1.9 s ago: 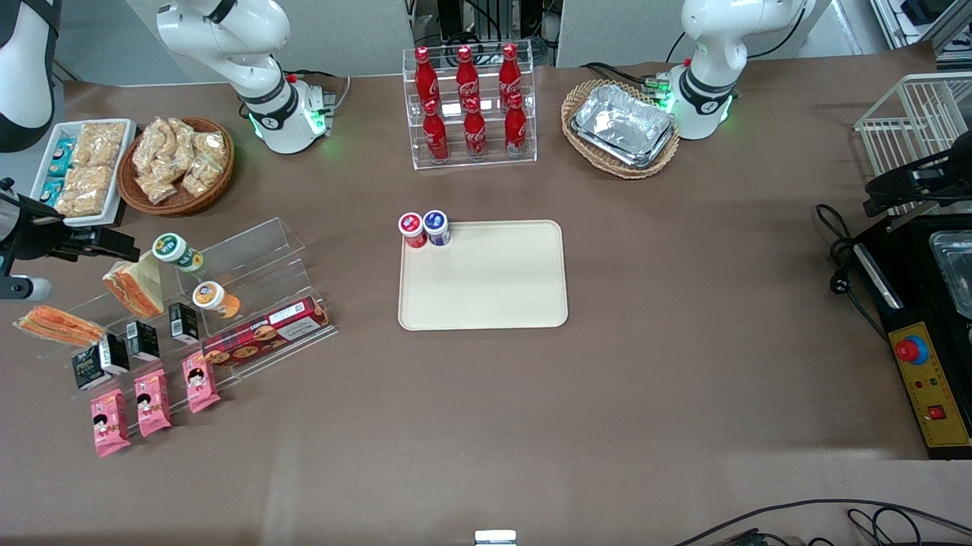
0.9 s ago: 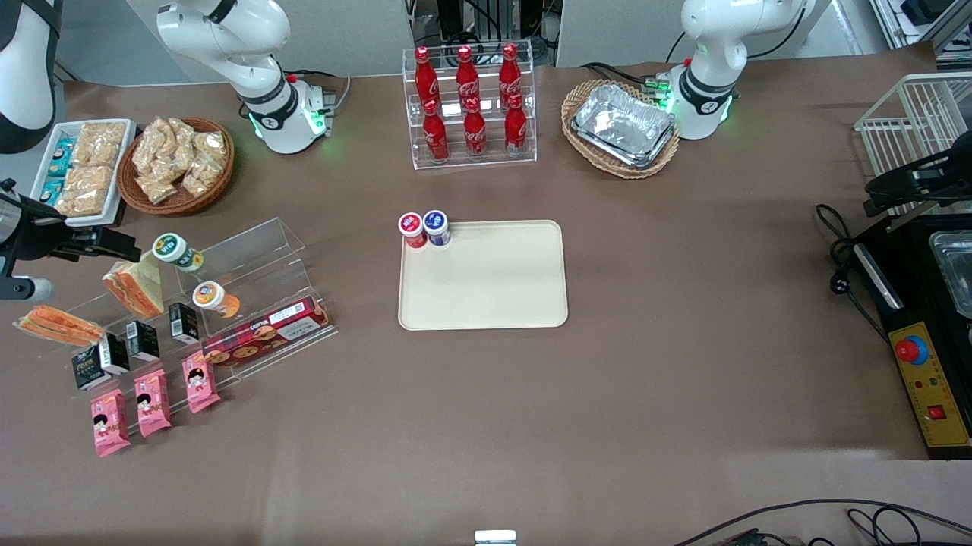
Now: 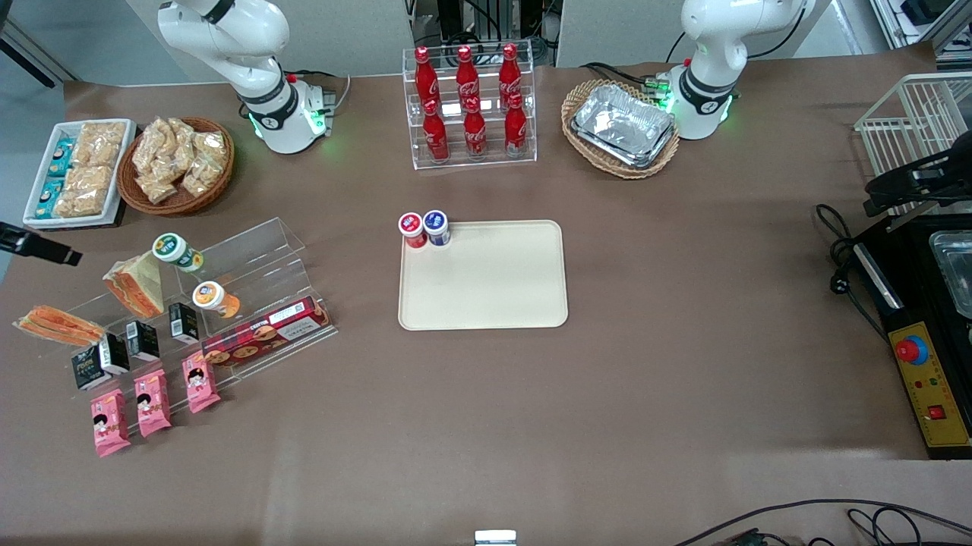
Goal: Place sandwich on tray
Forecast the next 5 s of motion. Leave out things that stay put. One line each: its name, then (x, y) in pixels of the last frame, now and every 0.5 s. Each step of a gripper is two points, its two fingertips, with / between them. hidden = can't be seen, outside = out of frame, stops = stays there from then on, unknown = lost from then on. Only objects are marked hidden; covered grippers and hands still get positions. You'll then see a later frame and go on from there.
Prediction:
gripper: (31, 244)/(80, 259) (22, 243)/(60, 274) (8, 252)/(36, 290) (11, 265)/(6, 316) outside (17, 288)/outside (40, 298)/(19, 345) (40, 298)/(17, 344) (50, 298)/(29, 342) (58, 302)/(41, 340) (53, 312)/(43, 337)

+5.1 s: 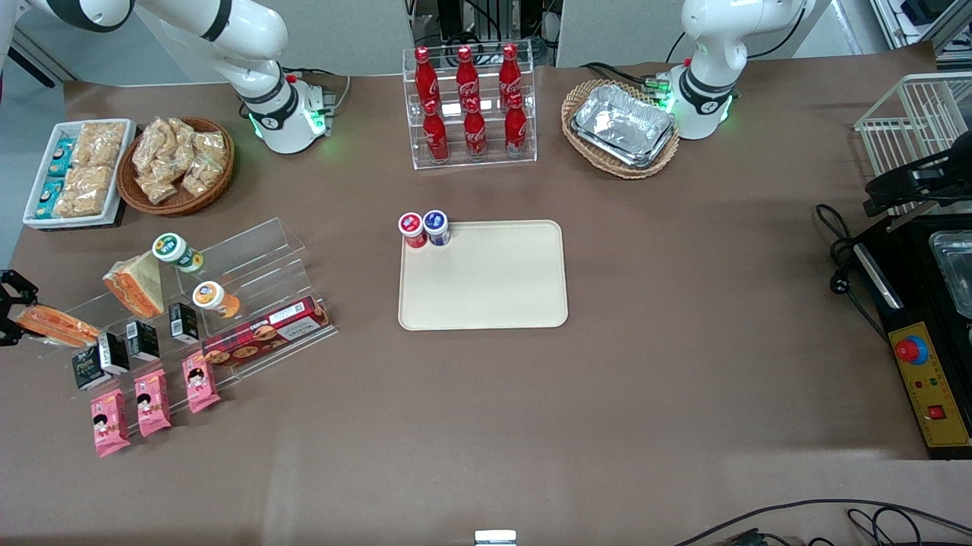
wrapped sandwich with orange filling: (56, 326) (35, 337) (31, 358) (72, 360) (185, 354) (329, 318) (419, 296) (464, 291) (468, 296) stops
gripper: (51, 313)/(41, 337) (26, 326)/(21, 344) (10, 349)/(12, 365) (59, 345)/(71, 356) (165, 335)/(185, 332) (300, 301)/(319, 288) (407, 272)/(418, 256) (450, 287)/(455, 272) (455, 294)/(457, 279) (461, 299)/(463, 285) (464, 305)/(466, 280)

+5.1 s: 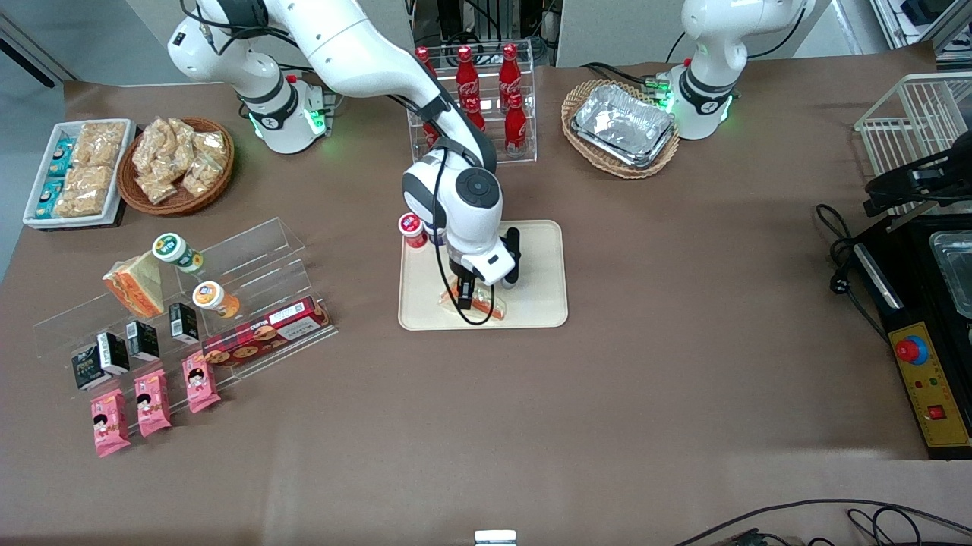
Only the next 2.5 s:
gripper: (464, 305)/(467, 278) (449, 316)/(460, 278) (371, 330)/(399, 290) (246, 318)/(292, 285) (138, 294)/(191, 273) (60, 241)/(118, 240)

